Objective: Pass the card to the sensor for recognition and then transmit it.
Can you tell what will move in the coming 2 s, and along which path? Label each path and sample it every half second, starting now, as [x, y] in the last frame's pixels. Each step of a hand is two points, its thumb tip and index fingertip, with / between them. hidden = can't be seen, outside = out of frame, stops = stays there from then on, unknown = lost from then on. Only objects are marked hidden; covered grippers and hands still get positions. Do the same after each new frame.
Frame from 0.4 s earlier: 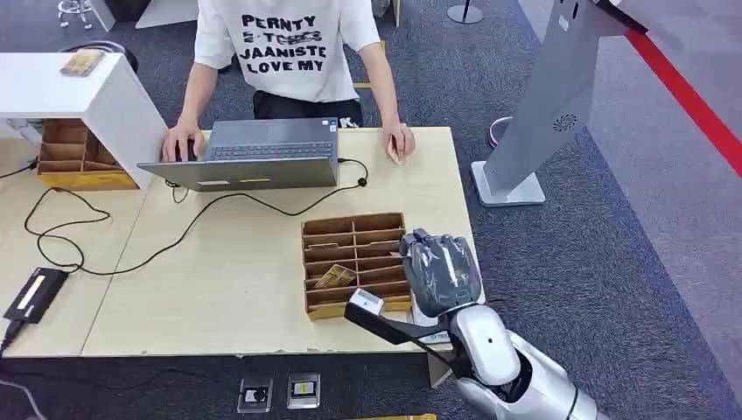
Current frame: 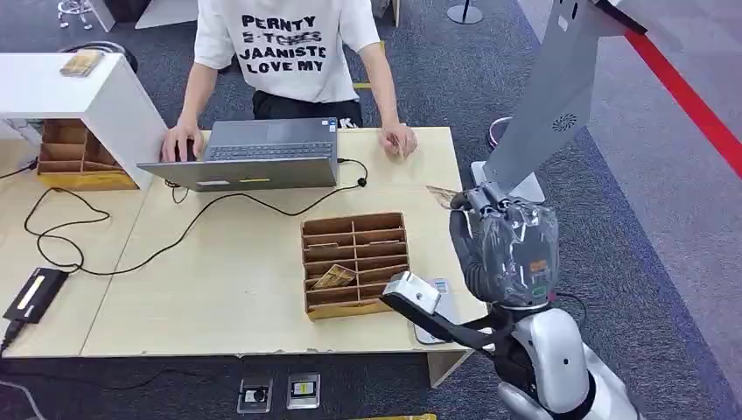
yellow patterned card: [445, 198] [470, 188] [427, 158] [401, 140] hidden
yellow patterned card: [400, 150] [393, 169] stops
robot hand: [457, 211]/[456, 202] [479, 203]/[481, 194] [435, 168]/[435, 159] [402, 138]/[400, 128] [386, 115]/[384, 104]
human hand on the right: [388, 150]/[398, 153] [372, 142]/[391, 161] [374, 136]/[390, 153] [370, 129]/[385, 143] [356, 121]/[374, 132]

